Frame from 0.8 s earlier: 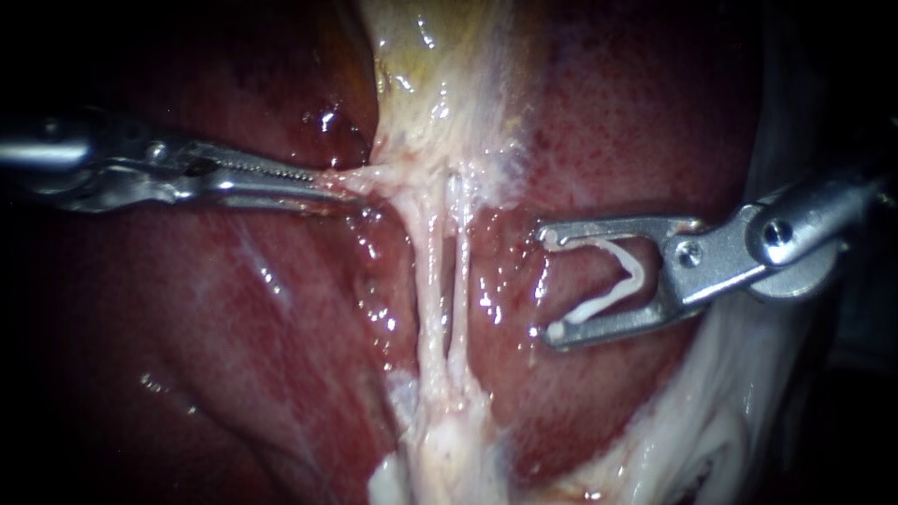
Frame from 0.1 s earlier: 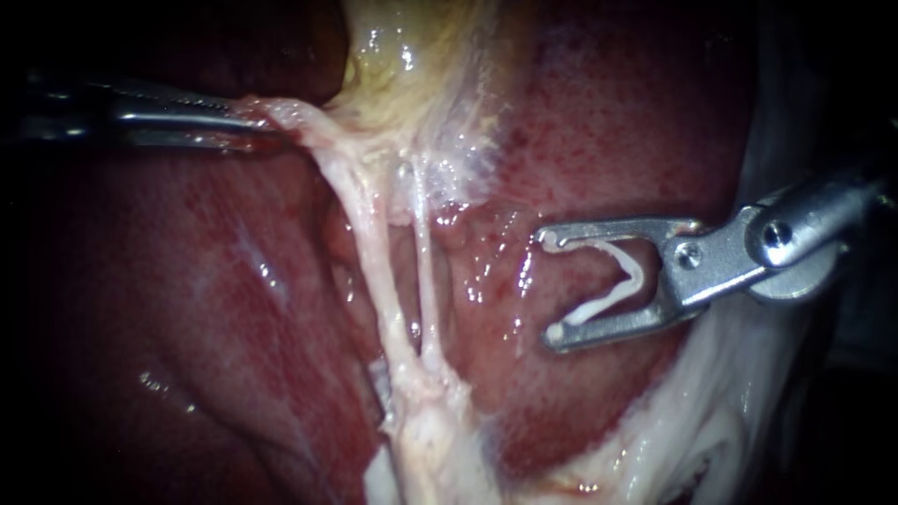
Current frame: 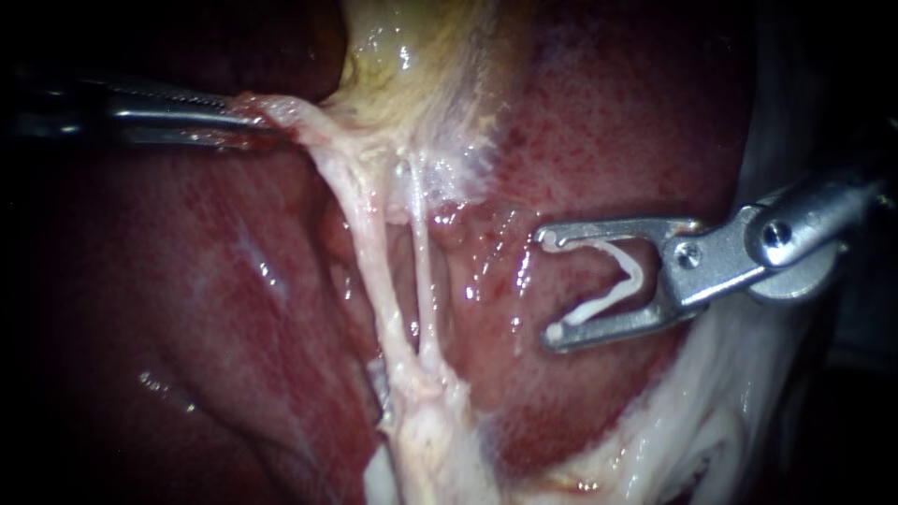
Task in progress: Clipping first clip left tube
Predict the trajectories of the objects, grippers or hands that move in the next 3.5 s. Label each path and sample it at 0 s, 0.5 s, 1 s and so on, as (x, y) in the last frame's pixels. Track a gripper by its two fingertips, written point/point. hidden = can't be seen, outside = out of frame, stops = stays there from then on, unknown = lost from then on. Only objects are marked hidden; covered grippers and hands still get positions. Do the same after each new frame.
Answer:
white surgical clip: (599, 283) (544, 297) (485, 330) (446, 344) (408, 359) (378, 376) (369, 389) (360, 401)
right gripper: (539, 237)/(544, 339) (491, 251)/(490, 346) (436, 289)/(429, 377) (403, 305)/(393, 393) (366, 322)/(356, 408) (325, 346)/(325, 420) (316, 370)/(316, 424) (306, 394)/(308, 427)

